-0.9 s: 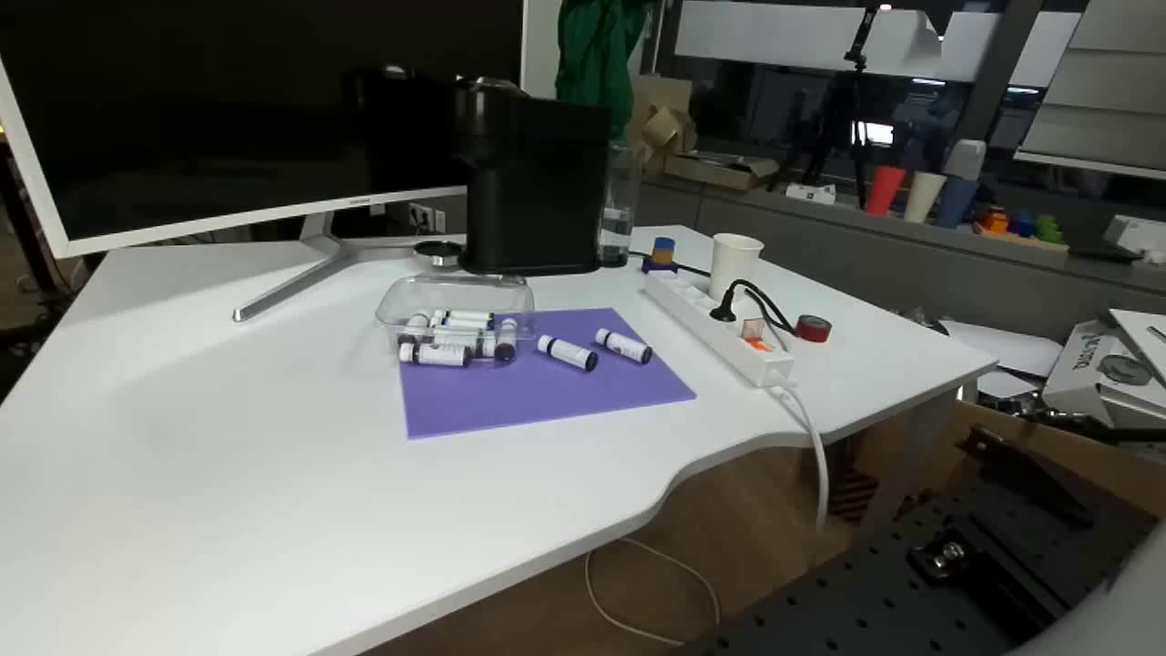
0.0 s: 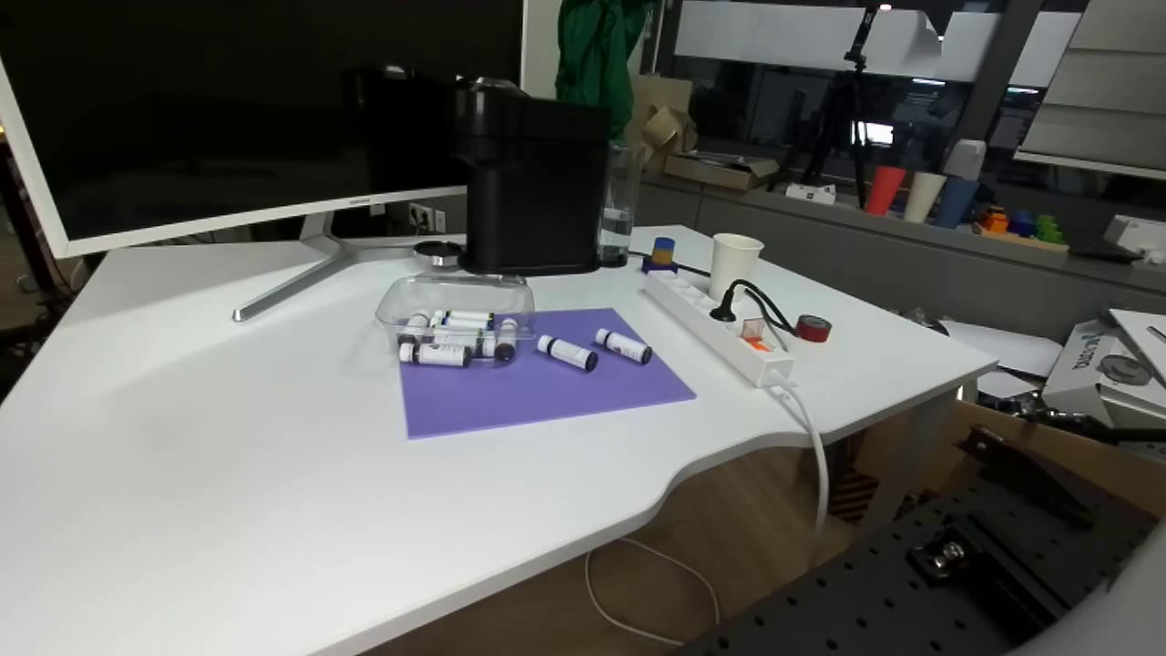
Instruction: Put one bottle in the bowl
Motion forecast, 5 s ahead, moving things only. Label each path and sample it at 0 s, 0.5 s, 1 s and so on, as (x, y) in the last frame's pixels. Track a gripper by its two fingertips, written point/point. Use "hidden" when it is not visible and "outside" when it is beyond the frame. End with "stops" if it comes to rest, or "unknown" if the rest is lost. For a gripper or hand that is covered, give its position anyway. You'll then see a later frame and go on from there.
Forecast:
small white-labelled bottle: (623, 346) (623, 346) (623, 346) (623, 346) (623, 346) (623, 346) (623, 346) (623, 346) (623, 346) (627, 342) (618, 318)
gripper: outside outside (700, 47)/(658, 52) (694, 70)/(654, 79) (675, 154)/(634, 163) (649, 232)/(619, 249) (647, 272)/(626, 291) (645, 293)/(624, 314) (632, 324)/(616, 344) (625, 338)/(619, 346) (613, 325)/(608, 332)

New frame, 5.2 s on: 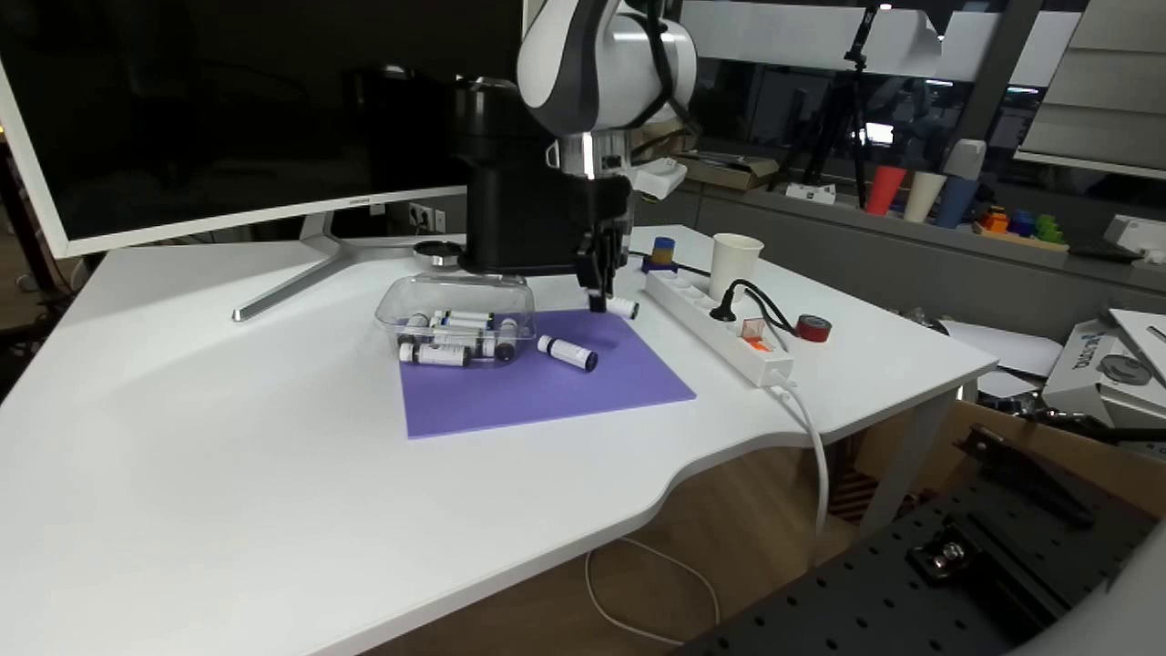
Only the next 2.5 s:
small white-labelled bottle: (612, 304) (561, 239) (498, 258) (480, 288) (486, 335) (486, 335)
gripper: (604, 302)/(599, 309) (553, 236)/(548, 243) (484, 252)/(478, 259) (475, 285)/(468, 292) (490, 277)/(470, 291) (542, 245)/(512, 245)

